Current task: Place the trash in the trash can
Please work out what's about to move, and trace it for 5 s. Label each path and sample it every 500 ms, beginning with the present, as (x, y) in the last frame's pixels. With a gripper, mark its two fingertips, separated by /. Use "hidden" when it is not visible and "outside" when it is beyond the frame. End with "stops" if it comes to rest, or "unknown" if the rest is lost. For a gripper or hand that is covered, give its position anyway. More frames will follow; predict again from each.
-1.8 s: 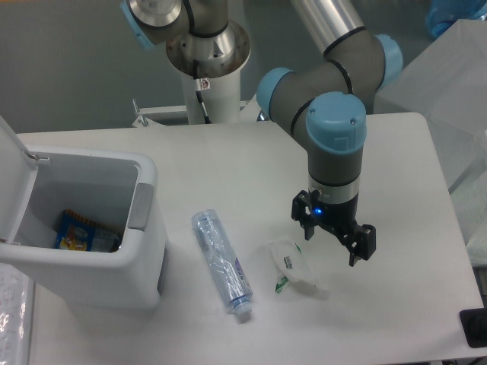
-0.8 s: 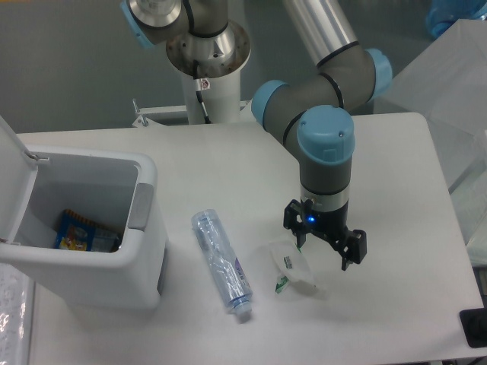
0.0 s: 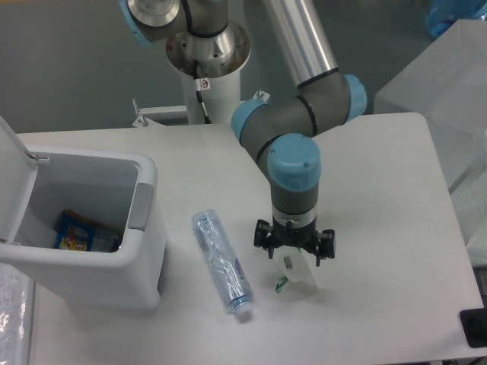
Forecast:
white and green plastic wrapper: (294, 268) (294, 270) (294, 271) (304, 282) (314, 290) (312, 297) (281, 295) (189, 253) (117, 219) (97, 226) (94, 236)
gripper: (315, 264)/(272, 258) (304, 248)/(265, 241) (306, 255)/(265, 249) (291, 263)/(287, 263) (293, 275)/(293, 275) (299, 282)/(299, 282) (258, 273)/(258, 273) (160, 228)/(160, 228) (102, 184)/(102, 184) (105, 188)/(51, 161) (134, 196)/(78, 172)

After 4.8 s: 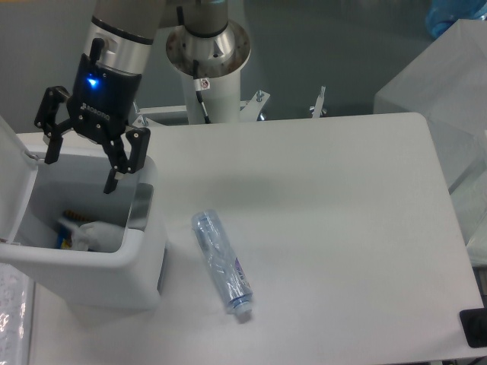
clear plastic bottle: (222, 262) (222, 262) (222, 262) (222, 262) (222, 262) (222, 262) (222, 262) hidden hidden hidden (247, 275)
gripper: (106, 190)/(52, 163) (202, 234)/(145, 215) (272, 284)/(219, 275) (286, 291)/(238, 291) (277, 306)/(232, 309) (270, 307)/(227, 311) (269, 308)/(229, 313) (256, 308)/(233, 311) (252, 308)/(237, 310) (246, 309)/(245, 309) (268, 328)/(267, 328)

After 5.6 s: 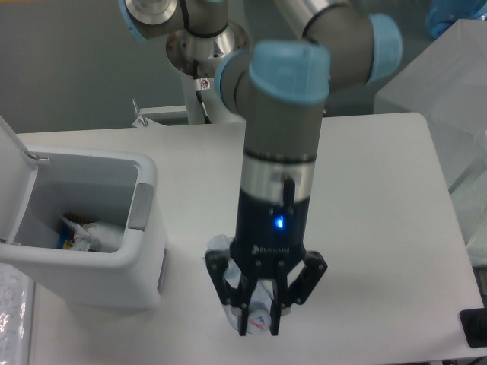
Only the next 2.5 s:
clear plastic bottle: (240, 285) (177, 255) (113, 225) (84, 211) (100, 218) (112, 223)
gripper: (262, 330)/(259, 330) (181, 283)/(177, 282) (114, 242)/(105, 237) (41, 237)/(32, 232) (66, 249)/(17, 217) (150, 266)/(85, 228)

